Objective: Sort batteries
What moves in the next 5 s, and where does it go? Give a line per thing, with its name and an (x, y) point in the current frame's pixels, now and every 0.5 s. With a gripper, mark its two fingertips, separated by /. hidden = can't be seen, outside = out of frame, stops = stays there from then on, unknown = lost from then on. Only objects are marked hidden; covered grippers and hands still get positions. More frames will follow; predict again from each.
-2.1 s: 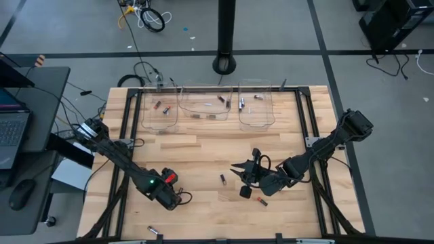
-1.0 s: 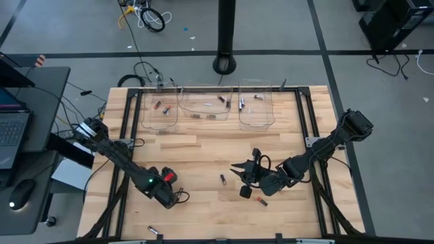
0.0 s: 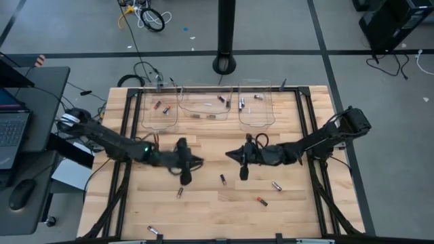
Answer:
silver battery: (203, 161) (209, 146) (210, 142) (212, 141) (214, 141) (222, 125) (231, 110) hidden hidden hidden hidden
robot's left gripper: (202, 161)/(202, 163) (211, 145)/(211, 147) (211, 141)/(211, 144) (217, 142)/(217, 145) (218, 142)/(217, 144) (218, 134)/(218, 142) (215, 137)/(215, 145) (206, 138)/(205, 146) (205, 138)/(205, 147) (204, 138)/(204, 147) (187, 168)/(185, 172)
robot's right gripper: (225, 155)/(225, 155) (218, 146)/(219, 140) (213, 147)/(213, 138) (212, 145)/(213, 137) (212, 141)/(212, 138) (213, 134)/(214, 131) (243, 99)/(244, 97) (248, 107)/(249, 105) (250, 112)/(251, 110) (250, 106)/(253, 103) (249, 107)/(249, 106)

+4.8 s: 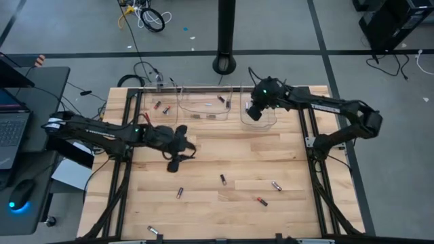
silver battery: (153, 230) (153, 230) hidden hidden hidden hidden hidden (202, 176) (206, 157) (207, 142) (207, 139)
robot's left gripper: (198, 149)/(197, 157) (171, 193)/(171, 194) (153, 222)/(153, 223) (154, 233)/(151, 239) (154, 226)/(151, 234) (154, 224)/(152, 228) (166, 206)/(165, 208) (197, 183)/(196, 185) (207, 156)/(207, 158) (208, 141)/(208, 143) (208, 138)/(208, 140)
robot's right gripper: (251, 103)/(253, 100) (243, 117)/(244, 116) (237, 129)/(238, 128) (236, 138)/(237, 137) (236, 137)/(237, 136) (236, 137)/(237, 137) (238, 140)/(238, 139) (235, 149)/(235, 148) (214, 152)/(214, 151) (211, 140)/(212, 137) (208, 141)/(209, 134)

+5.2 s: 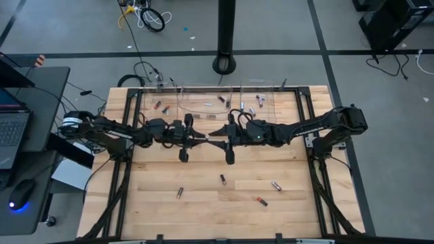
silver battery: (207, 138) (210, 138) (211, 138) (213, 133) (236, 106) hidden hidden hidden hidden (258, 102) (258, 102)
robot's left gripper: (208, 137)/(208, 139) (212, 136)/(212, 139) (214, 137)/(214, 139) (214, 134)/(214, 140) (214, 131)/(214, 137) (214, 132)/(214, 138) (214, 132)/(214, 138) (214, 132)/(214, 138) (215, 157)/(212, 162) (221, 170)/(217, 174) (224, 175)/(220, 179)
robot's right gripper: (207, 142)/(208, 135) (207, 141)/(208, 135) (208, 139)/(208, 136) (209, 139)/(209, 136) (233, 105)/(235, 102) (247, 97)/(249, 95) (251, 103)/(253, 101) (251, 99)/(255, 96) (252, 110)/(255, 106) (252, 119)/(255, 114) (253, 118)/(256, 114)

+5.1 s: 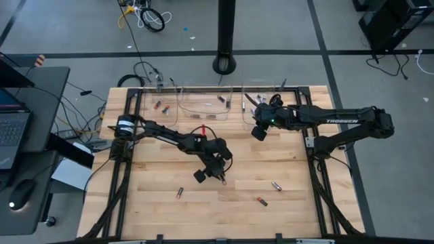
black and copper battery: (223, 180) (223, 180) (221, 168) hidden hidden hidden (202, 102) hidden hidden (202, 102) (202, 102)
robot's left gripper: (225, 175)/(221, 179) (225, 177)/(221, 180) (222, 171)/(221, 172) (212, 113)/(212, 115) (205, 98)/(205, 100) (204, 101)/(204, 103) (203, 101)/(203, 104) (206, 98)/(205, 102) (209, 116)/(209, 117) (204, 137)/(204, 137) (204, 141)/(204, 142)
robot's right gripper: (253, 118)/(256, 113) (253, 117)/(256, 113) (254, 119)/(257, 114) (261, 119)/(264, 114) (261, 118)/(264, 114) (261, 118)/(264, 114) (261, 119)/(264, 114) (261, 119)/(264, 115) (254, 133)/(254, 132) (253, 153)/(253, 153) (253, 174)/(253, 173)

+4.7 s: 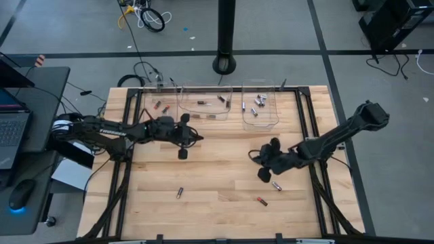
red and black battery: (262, 201) (262, 201) hidden hidden hidden (219, 163) (206, 157) (205, 158) (205, 154) (205, 150) hidden
robot's left gripper: (204, 138)/(204, 138) (204, 144)/(204, 144) (204, 147)/(204, 148) (204, 146)/(204, 146) (199, 145)/(199, 145) (199, 147)/(199, 151) (200, 148)/(198, 158) (211, 156)/(209, 165) (210, 159)/(210, 162) (209, 144)/(208, 147) (191, 110)/(192, 113)
robot's right gripper: (254, 159)/(254, 159) (255, 186)/(256, 185) (263, 206)/(266, 198) (265, 202)/(267, 198) (257, 187)/(257, 185) (220, 162)/(221, 160) (206, 159)/(207, 156) (206, 159)/(206, 156) (206, 160)/(206, 157) (209, 154)/(211, 145) (222, 148)/(225, 141)

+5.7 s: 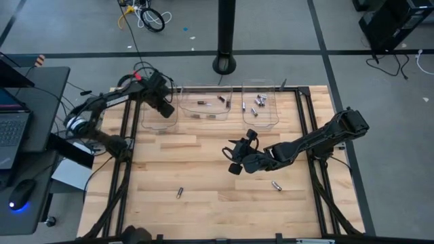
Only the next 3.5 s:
robot's left gripper: (164, 106)/(166, 107) (163, 108)/(164, 109) (163, 105)/(166, 108) (171, 96)/(173, 98) (193, 112)/(194, 113) (197, 131)/(197, 132) stops
robot's right gripper: (226, 147)/(229, 141) (226, 147)/(229, 141) (226, 147)/(229, 141) (231, 154)/(234, 147) (267, 176)/(270, 170) (274, 185)/(277, 180) stops

